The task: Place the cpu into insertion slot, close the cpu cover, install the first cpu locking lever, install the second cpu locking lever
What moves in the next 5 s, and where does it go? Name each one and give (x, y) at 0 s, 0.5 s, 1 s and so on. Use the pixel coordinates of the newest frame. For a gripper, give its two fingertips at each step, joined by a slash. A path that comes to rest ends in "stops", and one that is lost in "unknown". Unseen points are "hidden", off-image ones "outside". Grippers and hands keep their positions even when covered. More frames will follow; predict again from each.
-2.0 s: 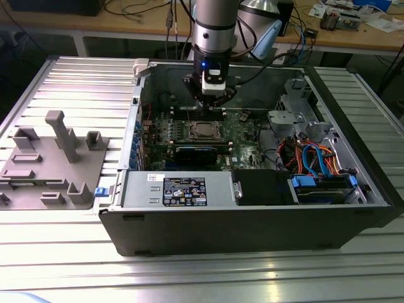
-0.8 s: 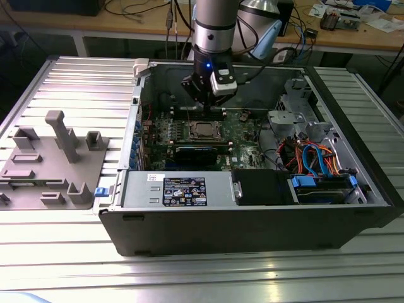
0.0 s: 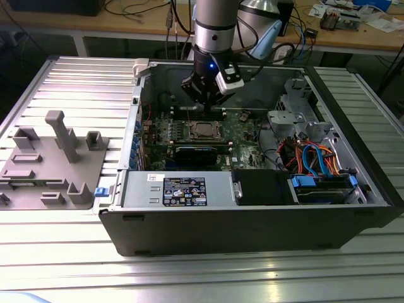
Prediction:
black robot gripper: (206, 115)/(208, 114) (206, 115)/(208, 114) (206, 115)/(208, 114) (206, 115)/(208, 114) (205, 115)/(208, 114) (204, 115)/(207, 114) (204, 115)/(206, 114) (202, 115)/(205, 114) (198, 114)/(200, 114) stops

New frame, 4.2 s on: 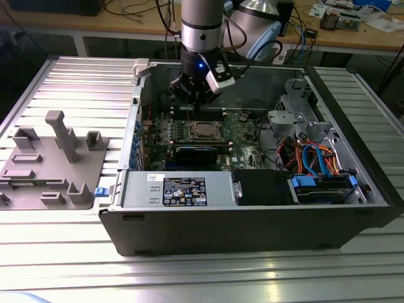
black robot gripper: (196, 114)/(198, 114) (195, 114)/(198, 114) (194, 114)/(197, 114) (194, 114)/(196, 114) (193, 114)/(196, 114) (189, 114)/(192, 113) (184, 114)/(187, 113) (180, 113)/(183, 113) stops

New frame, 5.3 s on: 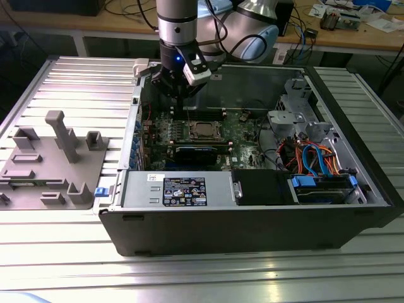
metal CPU locking lever: (188, 116) (188, 116) (188, 116) (188, 116) (188, 116) (188, 116) (189, 116) (193, 116) (197, 116) (201, 116) (201, 116)
black robot gripper: (179, 110)/(181, 109) (179, 110)/(181, 109) (179, 110)/(181, 109) (179, 109)/(181, 109) (179, 109)/(182, 108) (181, 108)/(184, 108) (185, 108)/(187, 107) (187, 108)/(189, 107) stops

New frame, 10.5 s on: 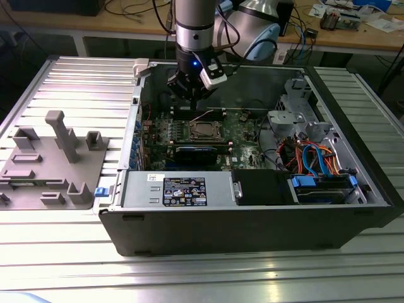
black robot gripper: (192, 111)/(194, 110) (194, 112)/(196, 111) (195, 112)/(198, 111) (196, 113)/(199, 112) (197, 113)/(200, 112) (198, 113)/(201, 112) (199, 113)/(201, 112) stops

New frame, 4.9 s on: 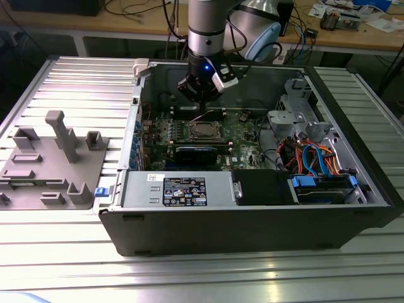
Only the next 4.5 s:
black robot gripper: (201, 113)/(204, 112) (203, 114)/(205, 113) (204, 114)/(206, 114) (205, 115)/(208, 114) (206, 116)/(208, 115) (207, 117)/(209, 116) (208, 118)/(211, 117) (209, 119)/(212, 118) stops

